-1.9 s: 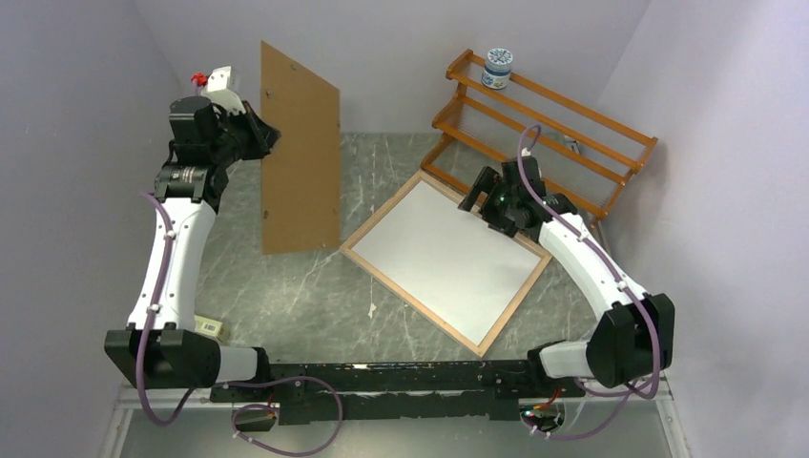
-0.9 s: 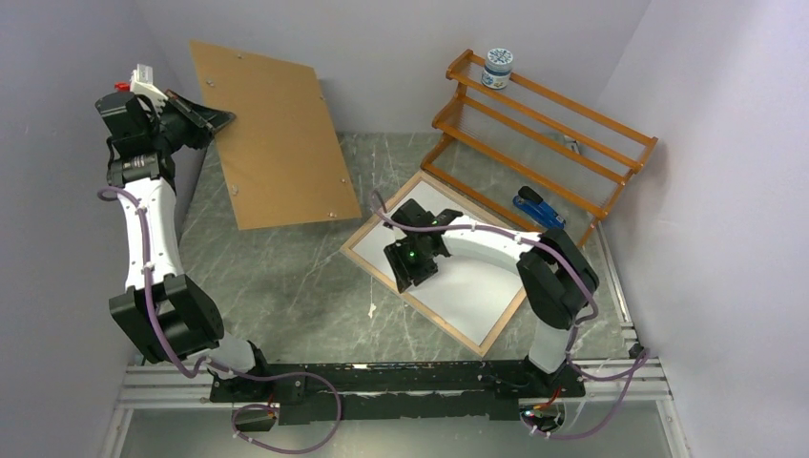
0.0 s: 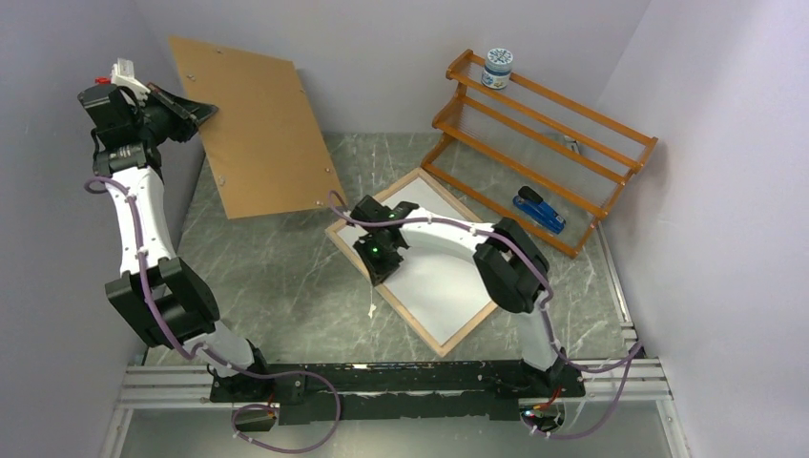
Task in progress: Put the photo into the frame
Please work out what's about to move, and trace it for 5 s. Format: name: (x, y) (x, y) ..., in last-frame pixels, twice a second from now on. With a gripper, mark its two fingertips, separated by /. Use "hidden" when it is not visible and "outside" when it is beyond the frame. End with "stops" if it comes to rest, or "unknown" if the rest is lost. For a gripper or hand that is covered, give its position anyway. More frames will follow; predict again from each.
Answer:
brown backing board: (258, 132) (237, 137) (268, 159) (300, 182) (330, 202) (345, 212) (348, 210) (351, 207) (351, 205) (353, 204) (358, 217)
wooden picture frame with white sheet: (425, 258) (390, 243) (391, 244) (392, 245) (390, 245) (382, 246) stops
robot's left gripper: (214, 107)/(214, 107) (195, 111)/(195, 111) (205, 118)/(205, 118) (243, 147)/(243, 147) (293, 181)/(293, 181) (298, 185)/(298, 185) (305, 185)/(305, 185) (307, 178)/(307, 178) (308, 177)/(308, 177) (307, 175)/(307, 175) (314, 195)/(314, 195)
robot's right gripper: (376, 283)/(380, 280) (323, 244)/(333, 243) (351, 229)/(369, 230) (441, 213)/(465, 221) (439, 232)/(464, 241) (428, 245)/(451, 256) (428, 201)/(443, 206) (432, 155)/(444, 161) (424, 157)/(440, 161) (416, 190)/(434, 191) (442, 210)/(462, 218)

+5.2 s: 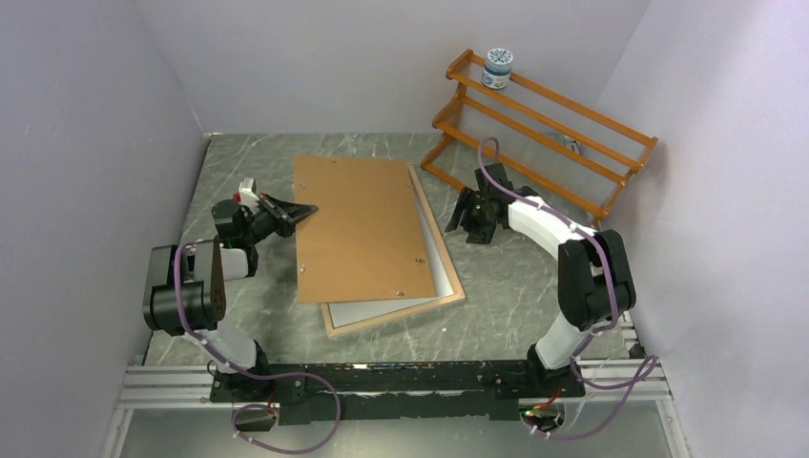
brown backing board: (360, 228) (368, 232) (374, 236) (378, 238) (379, 236) (376, 232) (377, 229) stops
robot's left gripper: (316, 207)/(316, 207) (325, 213)/(325, 213) (330, 214)/(330, 214) (337, 218)/(337, 218) (337, 218)/(337, 218) (334, 213)/(334, 213) (336, 211)/(336, 211) (338, 213)/(339, 211) (341, 208)/(341, 207) (344, 205)/(344, 205) (342, 212)/(342, 212)
robot's right gripper: (447, 230)/(467, 239) (443, 235)/(460, 246) (440, 239)/(456, 249) stops

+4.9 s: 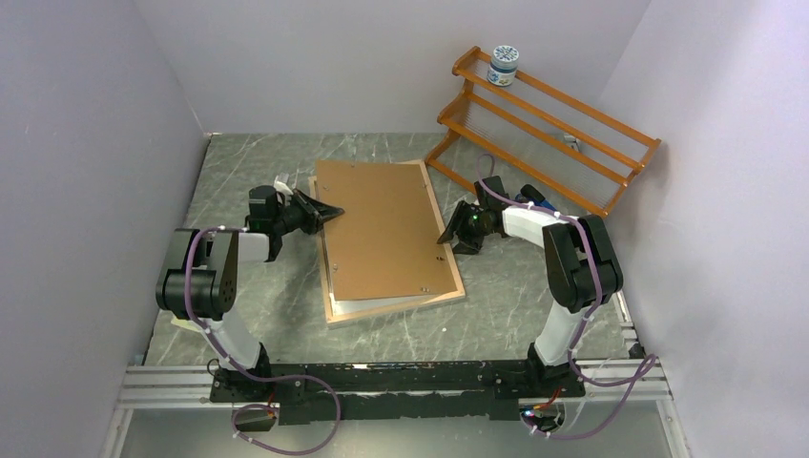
brown backing board: (383, 229) (382, 237) (383, 237) (384, 240) (384, 238) (383, 241) (381, 244) (378, 247) stops
robot's left gripper: (343, 212)/(343, 211) (341, 226)/(344, 218) (336, 234)/(348, 215) (340, 240)/(355, 220) (335, 238)/(356, 220) (322, 247)/(346, 233) (312, 245)/(336, 231) (315, 258)/(330, 247) (309, 261)/(324, 252) (310, 266)/(320, 259) (310, 268)/(318, 263)
robot's right gripper: (438, 242)/(452, 251) (437, 242)/(451, 251) (437, 241)/(451, 251) (437, 241)/(452, 250) (438, 240)/(452, 250) (438, 240)/(452, 249) (438, 241)/(451, 249) (437, 245)/(446, 249) (428, 260)/(443, 262) (426, 278)/(449, 274) (433, 278)/(454, 276)

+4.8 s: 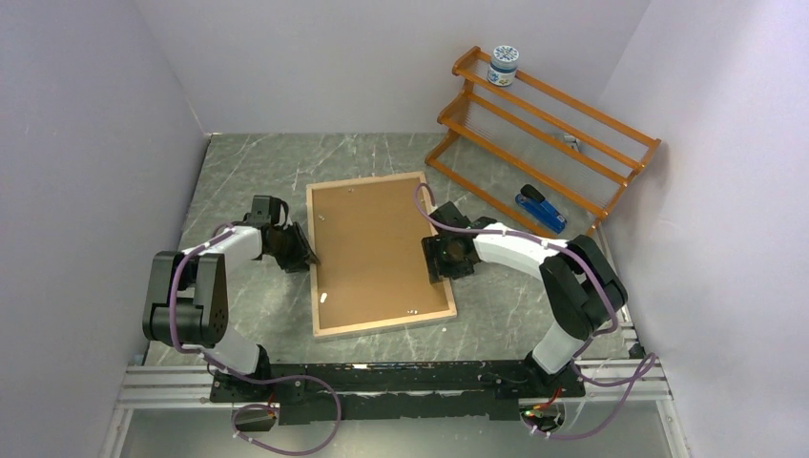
robot's left gripper: (310, 267)/(319, 262) (311, 269)/(318, 264) (312, 269)/(319, 264) (313, 269)/(321, 263) (312, 266)/(321, 258) (316, 279)/(321, 275) (319, 282)/(321, 281) (319, 285)/(321, 283) (319, 285)/(321, 283) (314, 278)/(320, 272) (287, 241)/(308, 229)
robot's right gripper: (433, 280)/(453, 276) (431, 272)/(454, 271) (438, 271)/(450, 271) (444, 270)/(452, 270) (419, 242)/(436, 243) (359, 269)/(369, 271) (333, 289)/(344, 293) (323, 294)/(334, 297) (320, 292)/(331, 296) (329, 278)/(342, 280) (338, 217)/(352, 221)

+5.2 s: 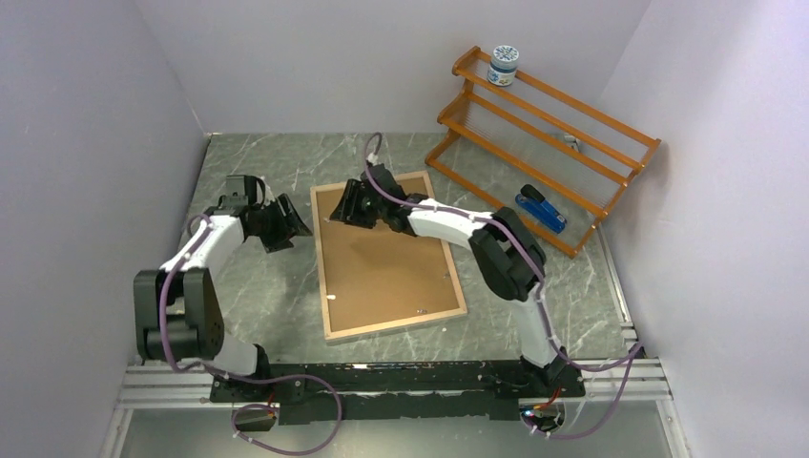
robot's left gripper: (293, 244)/(310, 233) (308, 240)/(317, 233) (313, 246)/(318, 242) (314, 246)/(317, 244) (314, 247)/(317, 244) (312, 247)/(315, 244) (299, 244)/(313, 233) (306, 240)/(316, 232) (315, 244)/(319, 240) stops
robot's right gripper: (332, 217)/(345, 221) (321, 208)/(333, 211) (323, 216)/(331, 217) (319, 220)/(326, 221) (316, 219)/(323, 219) (320, 219)/(329, 220) (359, 186)/(370, 190) (352, 188)/(363, 192) (347, 191)/(357, 194) (345, 188)/(355, 191) (343, 185)/(353, 188)

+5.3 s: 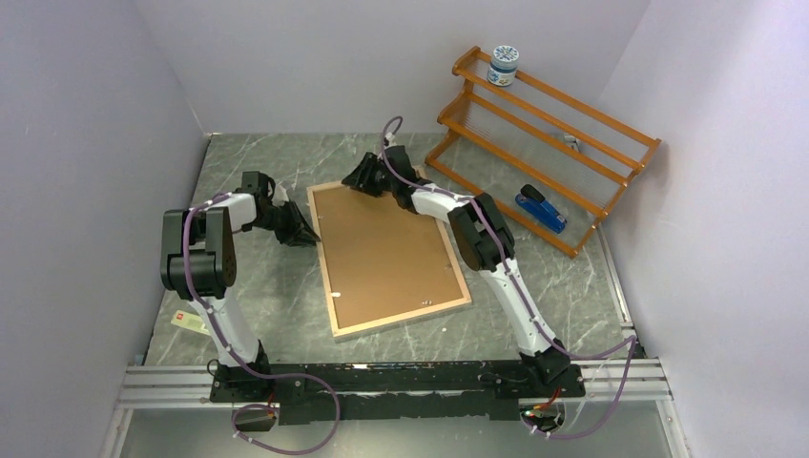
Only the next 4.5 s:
robot's left gripper: (317, 243)/(320, 240) (309, 243)/(318, 236) (251, 189)/(282, 177) (256, 180)/(286, 170) (317, 172)/(341, 173) (330, 177)/(353, 184) (336, 175)/(352, 183) (333, 181)/(348, 187) (336, 181)/(351, 188) (344, 181)/(347, 183)
robot's right gripper: (342, 184)/(351, 188) (347, 186)/(355, 190) (401, 156)/(418, 161) (436, 199)/(465, 206) (437, 223)/(454, 226) stops

